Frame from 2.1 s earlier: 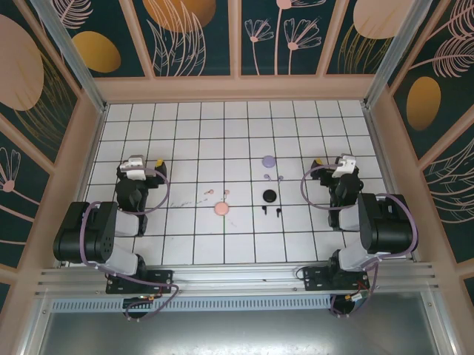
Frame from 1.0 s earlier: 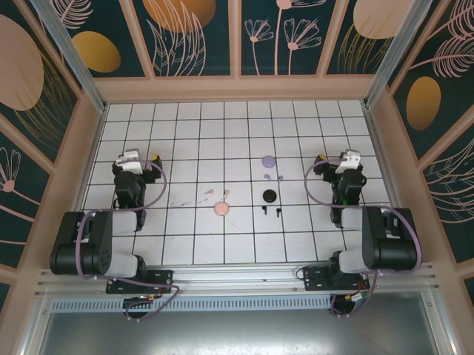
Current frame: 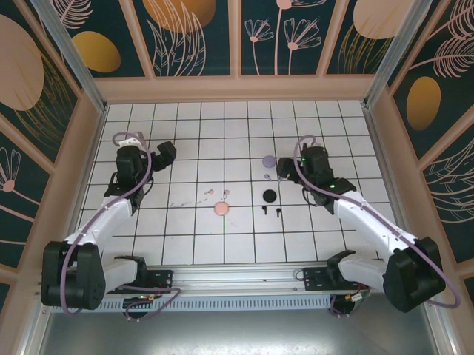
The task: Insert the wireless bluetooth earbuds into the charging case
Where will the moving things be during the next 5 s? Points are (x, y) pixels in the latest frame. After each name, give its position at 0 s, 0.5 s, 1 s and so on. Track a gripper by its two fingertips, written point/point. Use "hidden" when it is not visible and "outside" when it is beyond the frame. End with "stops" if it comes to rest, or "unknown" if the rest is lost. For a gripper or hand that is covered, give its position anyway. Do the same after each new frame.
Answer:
pink charging case: (221, 209) (221, 209) (221, 209) (221, 209) (221, 209) (221, 209) (221, 209) hidden hidden (230, 149) (224, 148)
robot's left gripper: (149, 154)/(169, 145) (166, 165)/(185, 155) (165, 162)/(182, 148) (155, 167)/(172, 151) (151, 169)/(168, 152) (152, 169)/(168, 152) (152, 170)/(168, 153) (154, 170)/(170, 153) (160, 163)/(174, 149) (175, 163)/(188, 154) (197, 162)/(206, 159)
robot's right gripper: (283, 163)/(303, 169) (268, 182)/(288, 186) (250, 186)/(270, 186) (218, 201)/(236, 197) (215, 207)/(233, 202) (215, 210)/(233, 207) (214, 210)/(230, 207) (216, 209)/(226, 207) (215, 187)/(226, 187) (228, 150)/(238, 154) (221, 142)/(228, 149)

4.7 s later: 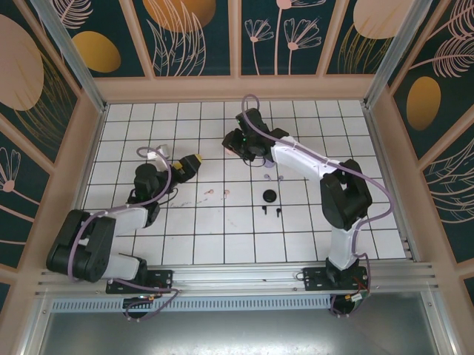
pink charging case: (230, 149) (221, 147) (212, 146) (210, 146) (209, 146) (210, 146) (209, 144) (217, 144) (223, 150) stops
robot's left gripper: (187, 162)/(199, 156) (201, 160)/(209, 158) (201, 154)/(209, 152) (205, 150)/(211, 148) (207, 147)/(210, 146) (208, 147)/(211, 146) (208, 146)/(210, 146) (213, 146)/(216, 146) (223, 151)/(224, 152) stops
robot's right gripper: (227, 144)/(235, 150) (216, 140)/(223, 148) (208, 139)/(215, 147) (205, 141)/(212, 149) (205, 142)/(212, 149) (206, 141)/(213, 149) (207, 136)/(218, 151) (231, 132)/(245, 139) (231, 155)/(242, 152) (229, 155)/(239, 151) (238, 153)/(247, 153)

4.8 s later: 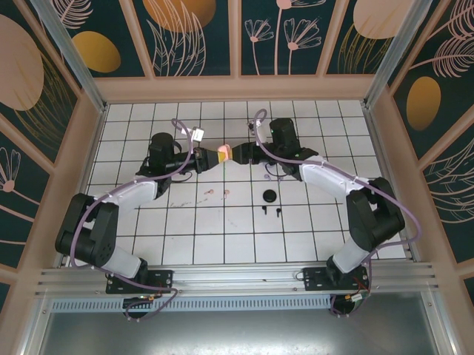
pink charging case: (224, 151) (225, 150) (225, 148) (225, 148) (225, 147) (225, 146) (226, 143) (243, 133) (240, 145) (238, 145) (236, 145)
robot's left gripper: (222, 154)/(224, 155) (223, 151)/(224, 152) (224, 151)/(225, 152) (224, 151)/(225, 152) (224, 151)/(225, 152) (224, 150)/(225, 151) (220, 148)/(226, 152) (218, 131)/(230, 140) (224, 142)/(232, 149) (229, 142)/(234, 148) (232, 142)/(235, 147)
robot's right gripper: (231, 153)/(239, 150) (239, 158)/(247, 156) (234, 151)/(240, 149) (231, 151)/(237, 149) (231, 151)/(235, 149) (229, 149)/(230, 149) (232, 144)/(232, 144) (251, 132)/(251, 132) (247, 142)/(248, 142) (246, 139)/(246, 139) (242, 142)/(242, 142)

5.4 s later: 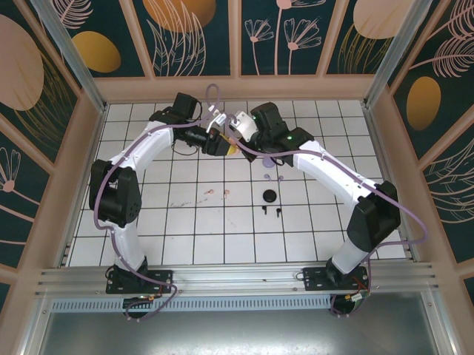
pink charging case: (234, 146) (234, 146) (234, 145) (233, 144) (224, 138) (205, 131) (179, 121) (160, 113) (156, 111) stops
robot's left gripper: (233, 146)/(235, 150) (233, 147)/(234, 150) (233, 148)/(234, 151) (233, 148)/(234, 150) (223, 143)/(225, 145) (208, 132)/(211, 135) (179, 123)/(183, 123) (162, 114)/(167, 114) (158, 114)/(163, 113) stops
robot's right gripper: (240, 142)/(240, 142) (240, 142)/(240, 142) (240, 142)/(240, 142) (241, 141)/(242, 140) (255, 134)/(264, 128) (249, 163)/(258, 162) (217, 175)/(227, 178) (209, 185)/(220, 191) (207, 186)/(217, 192) (208, 189)/(218, 194) (208, 192)/(218, 197)

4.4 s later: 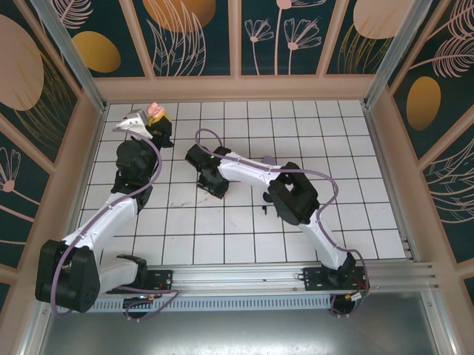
pink charging case: (156, 111) (156, 111) (156, 110) (156, 110) (156, 110) (156, 110) (158, 110) (168, 123) (191, 141) (211, 142) (222, 138)
robot's left gripper: (159, 114)/(164, 113) (158, 113)/(163, 112) (159, 113)/(163, 113) (159, 113)/(163, 113) (159, 113)/(163, 112) (159, 113)/(164, 112) (162, 114)/(167, 114) (169, 125)/(174, 126) (193, 144)/(198, 147) (212, 146)/(216, 150) (224, 140)/(227, 144)
robot's right gripper: (208, 188)/(218, 193) (208, 192)/(218, 196) (209, 192)/(218, 196) (212, 190)/(219, 194) (211, 191)/(217, 194) (212, 192)/(215, 193) (214, 186)/(216, 187) (238, 155)/(240, 156) (251, 134)/(253, 134) (242, 122)/(245, 122) (234, 132)/(236, 130)

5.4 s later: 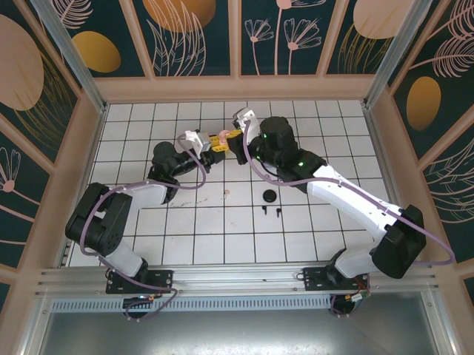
pink charging case: (225, 138) (227, 136) (227, 138) (228, 137) (229, 136) hidden hidden hidden (223, 135) (207, 129) (187, 127)
pink earbud: (225, 135) (229, 134) (227, 135) (227, 135) (227, 135) hidden hidden hidden hidden (202, 129) (186, 129)
robot's left gripper: (227, 141)/(230, 145) (229, 140)/(232, 144) (230, 141)/(232, 145) (230, 140)/(232, 145) (232, 140)/(234, 144) (231, 139)/(233, 143) (231, 139)/(233, 143) (231, 137)/(233, 141) (229, 135)/(232, 140) (209, 131)/(213, 134) (188, 128)/(193, 130)
robot's right gripper: (228, 137)/(230, 135) (232, 134)/(234, 133) (231, 133)/(232, 132) (231, 133)/(232, 132) (232, 135)/(233, 135) (228, 136)/(230, 135) (219, 136)/(227, 131) (222, 131)/(236, 123) (236, 112)/(256, 108) (246, 153)/(262, 155) (230, 187)/(244, 189)

